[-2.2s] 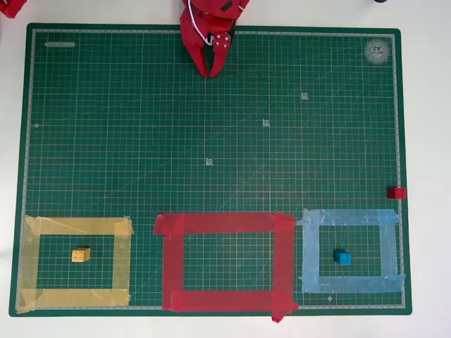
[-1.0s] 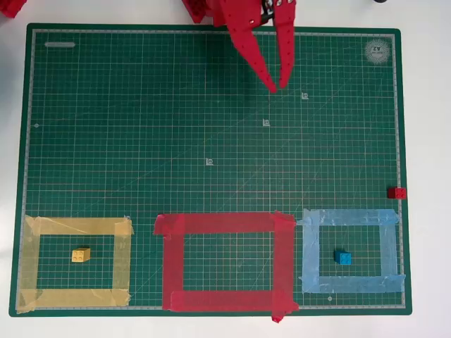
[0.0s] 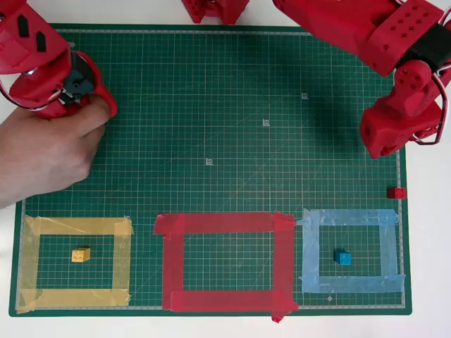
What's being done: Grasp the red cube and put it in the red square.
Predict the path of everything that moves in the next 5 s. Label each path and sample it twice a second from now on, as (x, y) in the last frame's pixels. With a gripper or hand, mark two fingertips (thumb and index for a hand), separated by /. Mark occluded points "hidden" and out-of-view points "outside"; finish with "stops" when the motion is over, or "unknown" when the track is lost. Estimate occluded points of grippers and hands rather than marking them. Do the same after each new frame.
human hand on the right: (39, 113)/(103, 101) (62, 132)/(128, 113) (65, 162)/(131, 145) (71, 165)/(136, 146) (78, 167)/(142, 148) (89, 167)/(150, 149) (100, 165)/(160, 145) (99, 168)/(159, 149) (89, 175)/(151, 155) (89, 177)/(149, 156) (96, 174)/(153, 154)
gripper: (380, 155)/(383, 154) (412, 161)/(417, 157) (420, 187)/(427, 181) (398, 195)/(411, 182) (387, 193)/(403, 178) (387, 196)/(403, 181) (399, 194)/(413, 178) (408, 195)/(420, 179) (406, 197)/(418, 182) (398, 204)/(411, 190) (399, 204)/(411, 190)

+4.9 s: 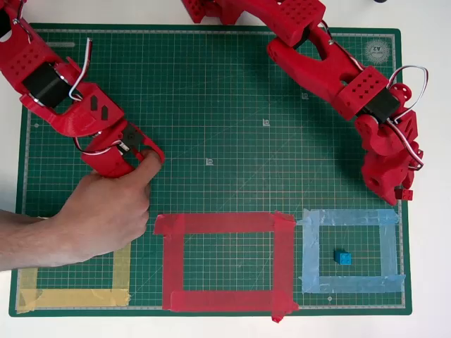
human hand on the right: (95, 174)/(153, 154) (98, 173)/(152, 155) (100, 171)/(154, 153) (102, 166)/(160, 145) (94, 174)/(155, 152) (83, 183)/(146, 162) (83, 184)/(146, 163) (86, 183)/(147, 162) (89, 182)/(149, 162) (80, 184)/(143, 163) (88, 186)/(148, 166)
gripper: (398, 204)/(411, 190) (400, 203)/(409, 192) (399, 202)/(405, 195) (402, 194)/(410, 183) (409, 195)/(418, 184) (404, 207)/(413, 196) (408, 209)/(417, 198) (402, 208)/(411, 197) (399, 207)/(407, 197) (400, 208)/(409, 197) (404, 214)/(413, 203)

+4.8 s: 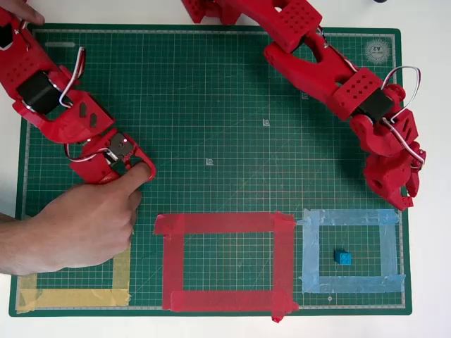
red cube: (404, 202) (404, 202) (404, 202) (404, 202) (404, 202) (404, 202) (402, 208) (382, 220) (352, 234) (247, 240) (214, 246)
human hand on the right: (81, 186)/(144, 165) (98, 187)/(154, 167) (109, 179)/(163, 158) (104, 180)/(162, 159) (94, 189)/(156, 167) (99, 190)/(158, 169) (104, 190)/(155, 172) outside outside outside outside
human hand on the left: (3, 18)/(42, 20) (3, 18)/(46, 20) (4, 15)/(48, 14) (4, 15)/(48, 15) (3, 17)/(45, 19) (3, 18)/(46, 21) (3, 18)/(47, 21) outside outside outside outside
gripper: (407, 210)/(417, 199) (409, 218)/(418, 207) (424, 207)/(434, 196) (421, 205)/(431, 193) (415, 216)/(431, 198) (402, 217)/(418, 200) (402, 217)/(410, 208) (402, 218)/(408, 212) (352, 237)/(361, 233) (230, 243)/(240, 242) (211, 251)/(219, 250)

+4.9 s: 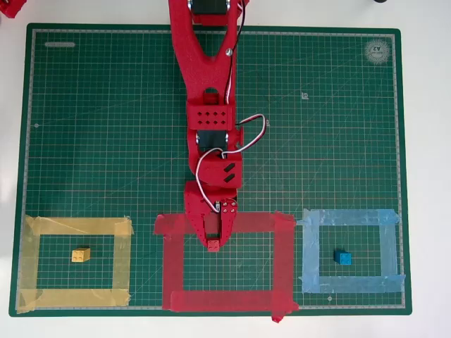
red cube: (214, 245) (217, 249) (219, 253) stops
gripper: (211, 247)/(219, 247) (216, 253)/(225, 253) (216, 254)/(233, 253) (207, 232)/(235, 231) (213, 121)/(215, 121) (213, 95)/(215, 94) (211, 79)/(213, 79) (210, 78)/(212, 78) stops

